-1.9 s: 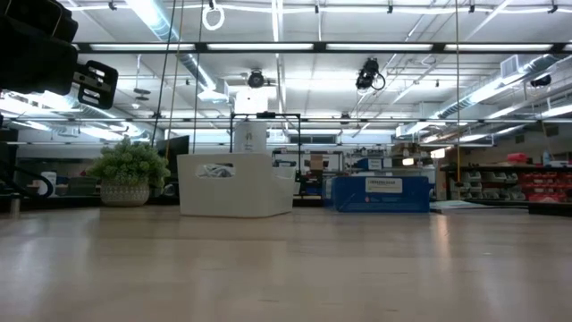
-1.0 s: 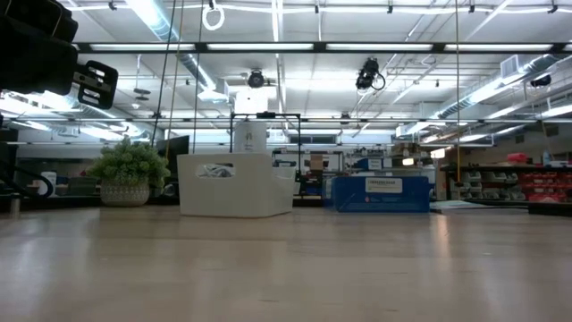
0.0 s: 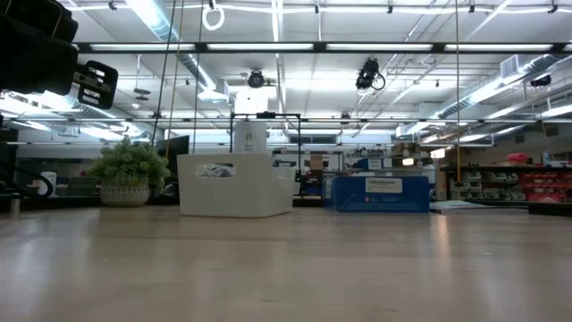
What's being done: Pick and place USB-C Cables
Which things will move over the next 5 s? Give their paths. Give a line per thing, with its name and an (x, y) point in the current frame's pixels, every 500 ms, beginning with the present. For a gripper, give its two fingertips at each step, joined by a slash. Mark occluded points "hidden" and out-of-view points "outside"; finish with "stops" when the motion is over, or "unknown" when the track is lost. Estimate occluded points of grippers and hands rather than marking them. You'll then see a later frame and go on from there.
robot's right gripper: outside outside outside outside outside outside/(405, 5) outside/(421, 3) (431, 26)/(429, 34) (434, 51)/(434, 51) (439, 43)/(439, 43) (443, 40)/(443, 40)

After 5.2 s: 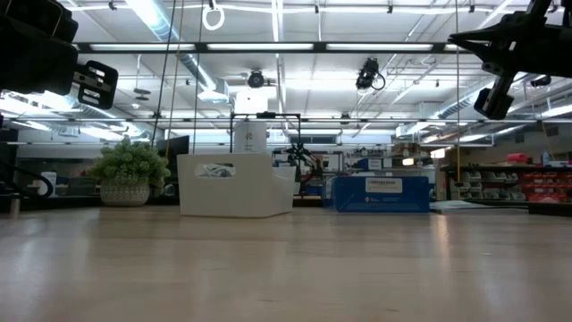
robot's left gripper: (73, 59)/(73, 59) (73, 59)/(73, 59) (73, 59)/(73, 59) (72, 59)/(72, 59) (73, 59)/(73, 59) (73, 59)/(73, 59) (73, 59)/(73, 59) (73, 59)/(73, 59) (120, 69)/(120, 69) (123, 76)/(123, 76) (123, 76)/(123, 76)
robot's right gripper: (447, 42)/(447, 42) (456, 45)/(456, 45) (455, 62)/(455, 62) (457, 71)/(457, 72) stops

